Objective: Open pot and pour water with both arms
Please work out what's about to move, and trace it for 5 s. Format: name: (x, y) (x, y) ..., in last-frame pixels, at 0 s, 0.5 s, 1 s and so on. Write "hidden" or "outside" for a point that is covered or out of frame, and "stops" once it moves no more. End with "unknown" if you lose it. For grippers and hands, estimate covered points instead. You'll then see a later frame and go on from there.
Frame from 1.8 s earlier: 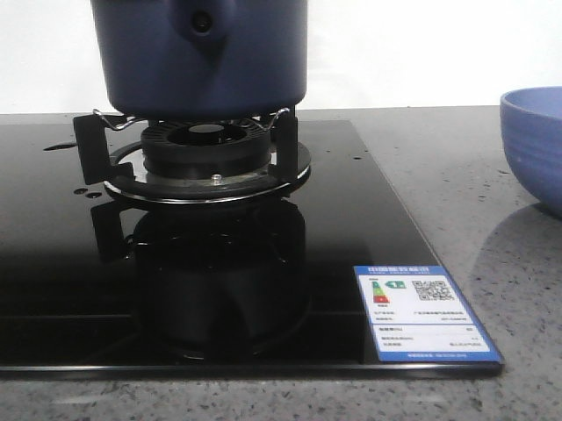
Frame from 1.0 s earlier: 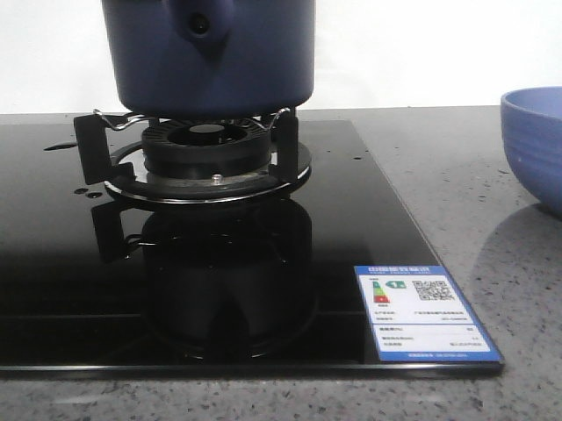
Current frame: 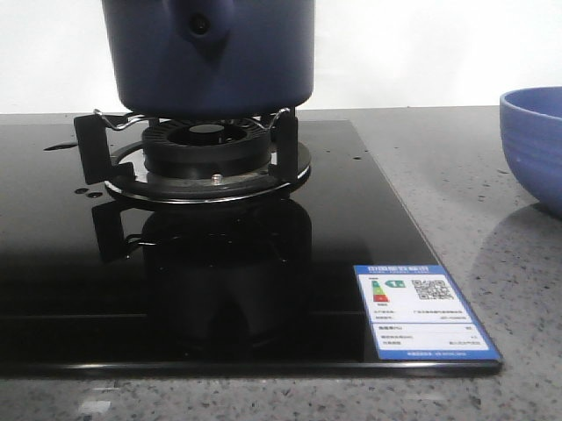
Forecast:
light blue bowl: (537, 149) (537, 149) (533, 120) (526, 72) (520, 33) hidden hidden hidden hidden hidden hidden

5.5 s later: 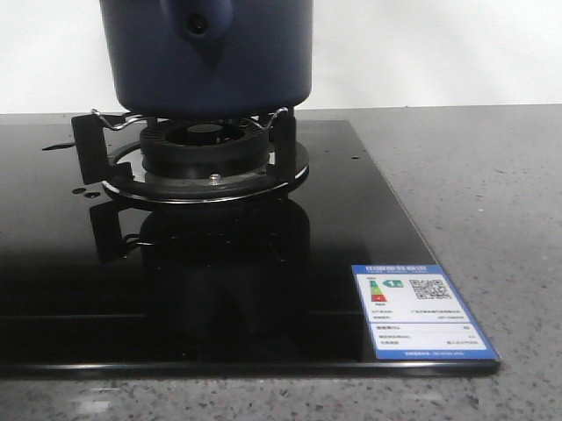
light blue bowl: hidden hidden hidden hidden (545, 130) (544, 136) (544, 143) stops

